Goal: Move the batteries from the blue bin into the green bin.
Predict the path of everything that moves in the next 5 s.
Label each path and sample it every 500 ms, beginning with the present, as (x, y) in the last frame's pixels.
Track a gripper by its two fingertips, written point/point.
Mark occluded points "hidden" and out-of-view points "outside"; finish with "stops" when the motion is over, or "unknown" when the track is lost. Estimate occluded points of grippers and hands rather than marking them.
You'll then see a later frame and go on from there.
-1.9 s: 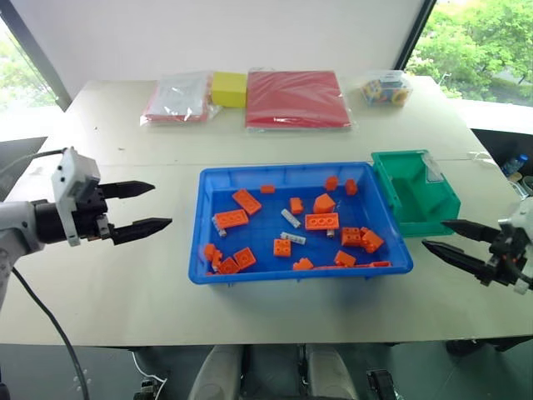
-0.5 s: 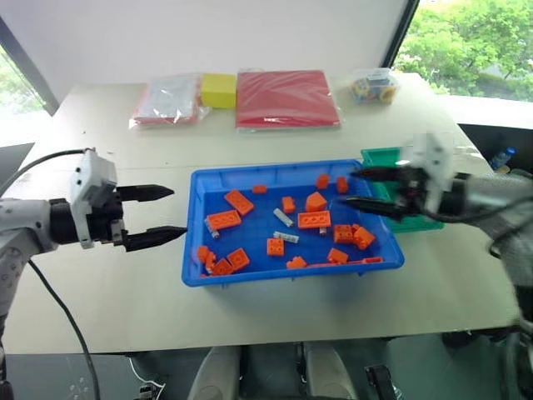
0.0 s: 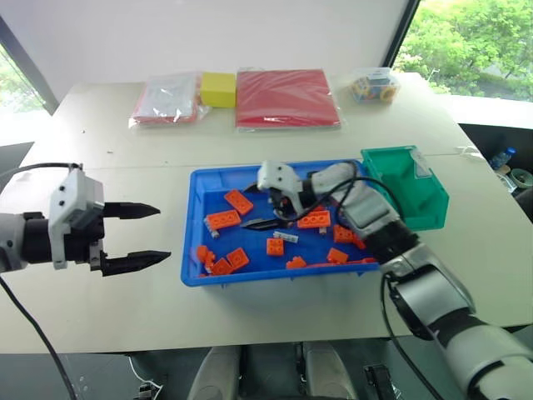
gray battery: (212, 227) (207, 227) (198, 230) (199, 229) (200, 228) (201, 227) (201, 227) (279, 174) (372, 184) hidden (376, 180)
long orange brick: (224, 220) (219, 218) (205, 204) (204, 203) (203, 202) (202, 201) (202, 201) (207, 199) stops
left gripper: (161, 212)/(172, 253) (159, 206)/(172, 248) (159, 198)/(173, 241) (158, 196)/(171, 237) (156, 193)/(168, 232) (155, 191)/(167, 229) (155, 188)/(167, 227) (178, 193)/(187, 235) (202, 184)/(210, 224) (209, 182)/(217, 222) (208, 186)/(216, 227)
right gripper: (242, 191)/(240, 225) (217, 204)/(222, 238) (220, 211)/(221, 221) (215, 213)/(213, 228) (209, 214)/(205, 236) (202, 216)/(197, 240) (201, 221)/(201, 233) (281, 175)/(279, 181) (389, 164)/(369, 180) (332, 174)/(314, 193) (294, 217)/(288, 240)

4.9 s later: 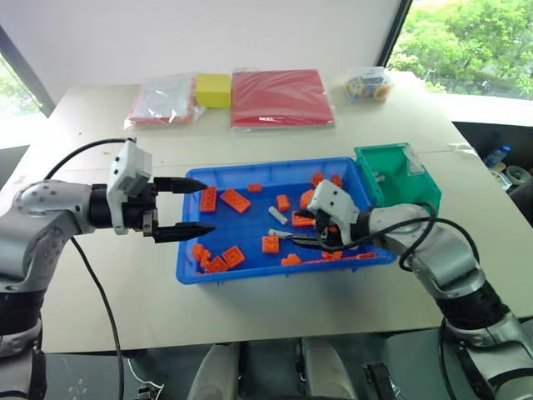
gray battery: (281, 235) (281, 235) (337, 155) (367, 181) (390, 202) (390, 202) (387, 202) hidden (391, 202) stops
gray battery: (278, 216) (278, 216) (280, 217) (278, 217) (277, 217) (272, 221) (367, 178) hidden (385, 204) (388, 206) (389, 207)
gray battery: hidden hidden (322, 223) hidden hidden hidden (315, 222) (319, 222) (316, 222) (361, 166) (376, 166)
long orange brick: (308, 217) (305, 217) (303, 217) (301, 216) (300, 216) hidden (291, 202) (295, 202) stops
left gripper: (208, 187)/(216, 227) (206, 184)/(216, 224) (203, 186)/(213, 226) (205, 184)/(215, 224) (207, 184)/(217, 223) (204, 182)/(214, 221) (214, 178)/(224, 219) (221, 175)/(229, 216) (222, 176)/(231, 217) (220, 177)/(230, 217) (216, 176)/(225, 216)
right gripper: (295, 213)/(288, 238) (289, 232)/(286, 245) (341, 158)/(337, 163) (312, 180)/(303, 192) (282, 207)/(267, 223) (272, 217)/(266, 223) (367, 174)/(360, 179) (346, 179)/(329, 191) (324, 204)/(309, 219) (363, 162)/(355, 168) (398, 173)/(385, 186)

